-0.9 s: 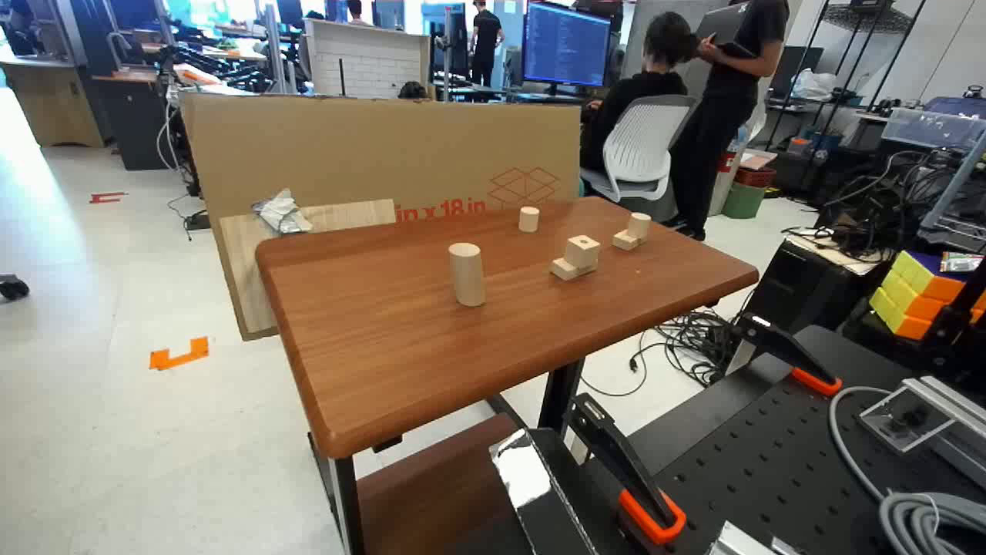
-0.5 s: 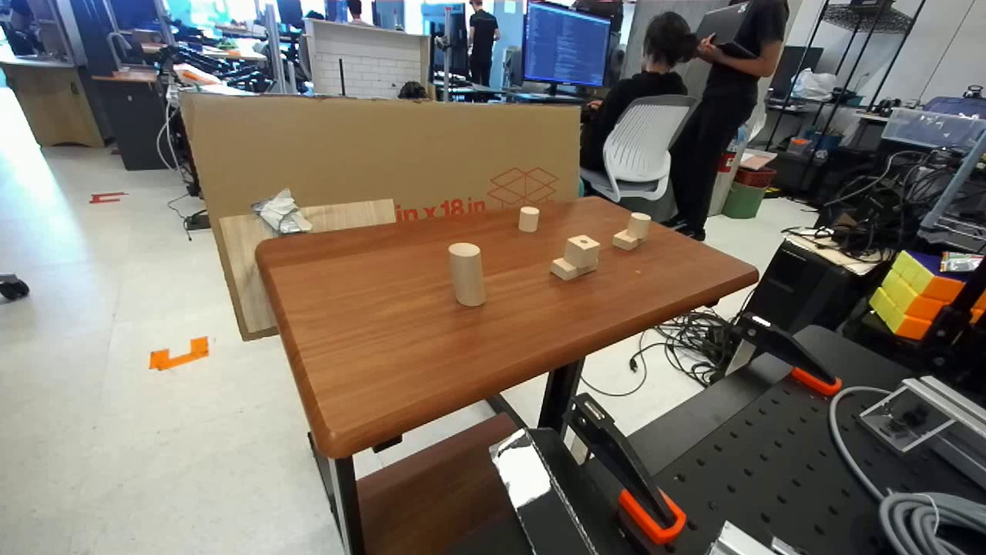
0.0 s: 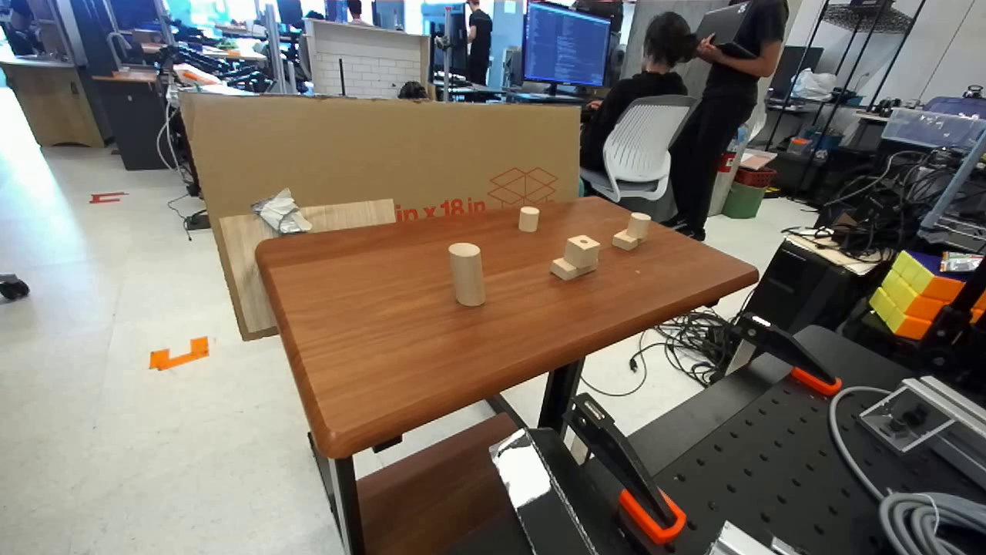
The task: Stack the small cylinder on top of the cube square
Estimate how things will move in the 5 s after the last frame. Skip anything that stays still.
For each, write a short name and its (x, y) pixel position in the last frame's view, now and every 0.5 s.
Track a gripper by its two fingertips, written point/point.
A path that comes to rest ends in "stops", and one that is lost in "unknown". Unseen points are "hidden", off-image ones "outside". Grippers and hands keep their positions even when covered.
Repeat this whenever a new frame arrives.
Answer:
small wooden cylinder: (638, 225) (638, 225) (638, 225) (638, 225) (638, 225) (638, 225) (638, 225) (638, 225) (638, 225) (635, 223) (620, 215)
gripper: outside outside outside (785, 27)/outside (715, 120)/(672, 109) (717, 142)/(676, 138) (707, 175)/(669, 179) (680, 200)/(645, 209) (663, 211)/(630, 221) (654, 224)/(636, 231) (645, 225)/(633, 229)

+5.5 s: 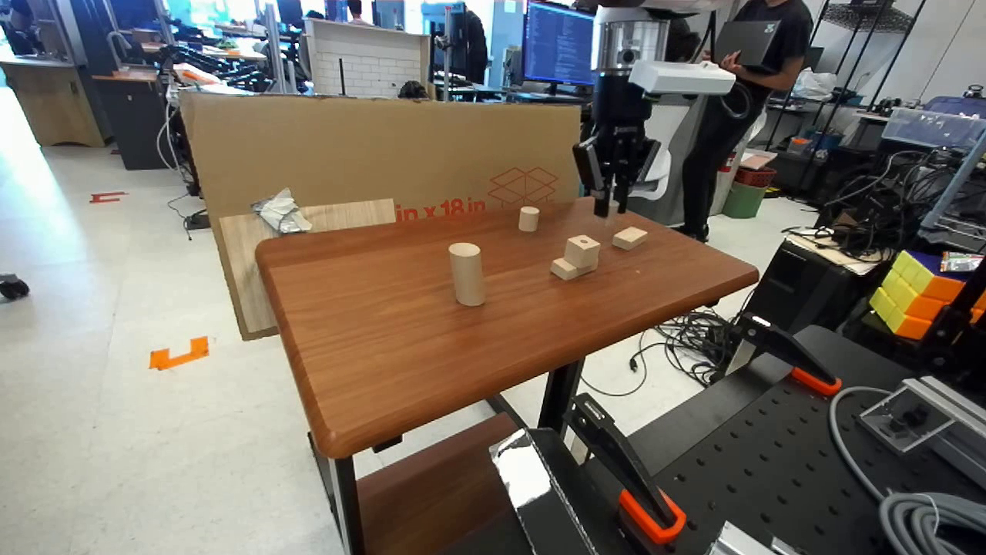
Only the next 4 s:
small wooden cylinder: (607, 207) (598, 207) (589, 208) (585, 213) (589, 224) stops
gripper: (619, 215)/(604, 218) (597, 212)/(580, 216) (593, 202)/(576, 205) (600, 214)/(582, 218) (603, 223)/(585, 227) (603, 227)/(585, 231) (601, 231)/(583, 236) (610, 227)/(572, 237) (612, 189)/(559, 198)

